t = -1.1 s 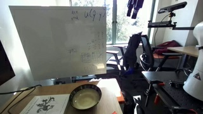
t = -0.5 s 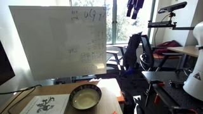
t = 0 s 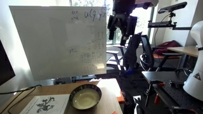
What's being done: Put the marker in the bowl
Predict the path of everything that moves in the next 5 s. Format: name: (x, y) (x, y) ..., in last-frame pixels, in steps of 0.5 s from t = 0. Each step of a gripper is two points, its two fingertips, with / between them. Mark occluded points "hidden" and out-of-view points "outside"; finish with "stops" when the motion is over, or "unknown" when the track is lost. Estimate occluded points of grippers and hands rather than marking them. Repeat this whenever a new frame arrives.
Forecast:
orange-red marker: (102, 113) (102, 113) (102, 113) (102, 113) (102, 113) (102, 113) hidden hidden (92, 110) (91, 99) (93, 90)
gripper: (111, 39)/(122, 45) (97, 77)/(110, 90) (91, 83)/(104, 97) (89, 102)/outside outside outside outside outside outside (82, 106)/(82, 106) (86, 92)/(86, 93)

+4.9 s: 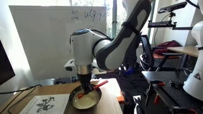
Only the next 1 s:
orange-red marker: (93, 89) (92, 94) (92, 94)
gripper: (86, 93)/(86, 94) (83, 89)/(86, 95) (88, 79)/(92, 93)

